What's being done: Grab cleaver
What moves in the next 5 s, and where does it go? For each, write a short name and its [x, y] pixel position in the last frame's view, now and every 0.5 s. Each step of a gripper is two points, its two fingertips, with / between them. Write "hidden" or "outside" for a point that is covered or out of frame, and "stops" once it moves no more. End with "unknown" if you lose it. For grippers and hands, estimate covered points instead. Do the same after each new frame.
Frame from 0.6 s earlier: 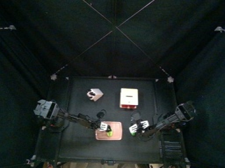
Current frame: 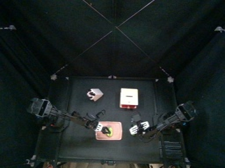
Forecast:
robot's left gripper: [106, 131]/[110, 132] [108, 123]/[110, 127] [105, 112]/[107, 118] [100, 102]/[101, 108] [96, 100]/[97, 107] [91, 92]/[93, 99] [88, 85]/[92, 91] [84, 84]/[90, 90] [78, 83]/[86, 89] [82, 85]/[88, 90] [84, 87]/[90, 92]
robot's right gripper: [131, 126]/[138, 123] [131, 125]/[137, 122] [129, 121]/[136, 118] [126, 111]/[132, 109] [121, 108]/[127, 104] [118, 109]/[124, 104] stops

